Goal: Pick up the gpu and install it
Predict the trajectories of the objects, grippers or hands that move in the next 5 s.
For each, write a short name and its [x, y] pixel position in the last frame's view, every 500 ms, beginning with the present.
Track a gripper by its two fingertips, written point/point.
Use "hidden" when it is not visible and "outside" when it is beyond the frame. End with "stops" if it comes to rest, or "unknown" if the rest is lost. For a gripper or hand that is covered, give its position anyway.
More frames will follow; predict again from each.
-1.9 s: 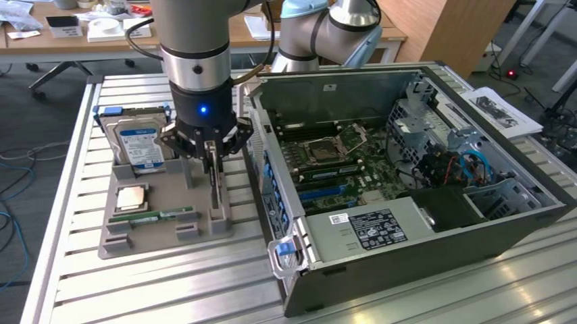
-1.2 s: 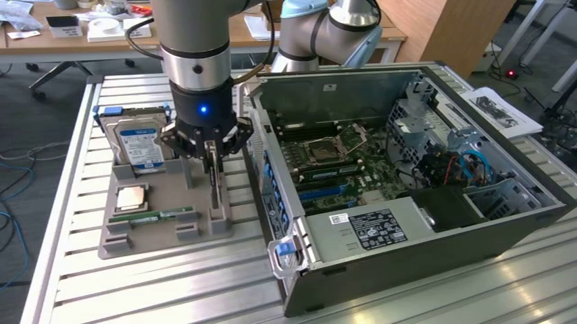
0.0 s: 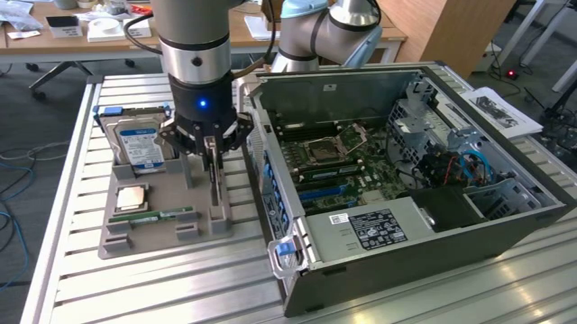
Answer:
graphics card: [215, 169] [214, 167] [213, 163] [213, 158] [212, 153] [211, 147] [211, 141] [211, 136] [210, 131] [209, 123] [208, 117]
gripper: [219, 166]/[209, 167] [219, 164]/[209, 165] [219, 161]/[208, 162] [219, 157]/[208, 158] [218, 152]/[207, 153] [218, 146]/[206, 147] [217, 142]/[206, 143] [217, 138]/[205, 139] [216, 133]/[204, 134] [216, 127]/[204, 128] [215, 121]/[203, 122]

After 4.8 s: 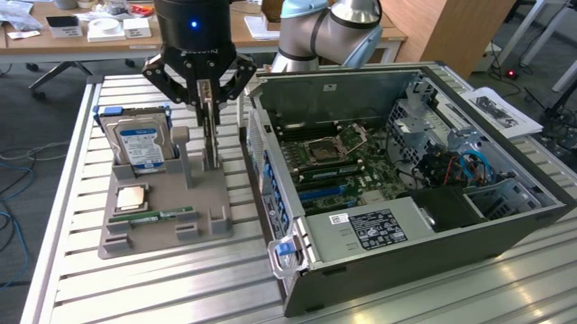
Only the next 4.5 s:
graphics card: [208, 119] [208, 115] [207, 111] [207, 107] [207, 103] [206, 101] stops
gripper: [216, 124]/[203, 124] [215, 118]/[202, 119] [214, 111]/[202, 112] [214, 108]/[201, 109] [214, 107]/[201, 108] stops

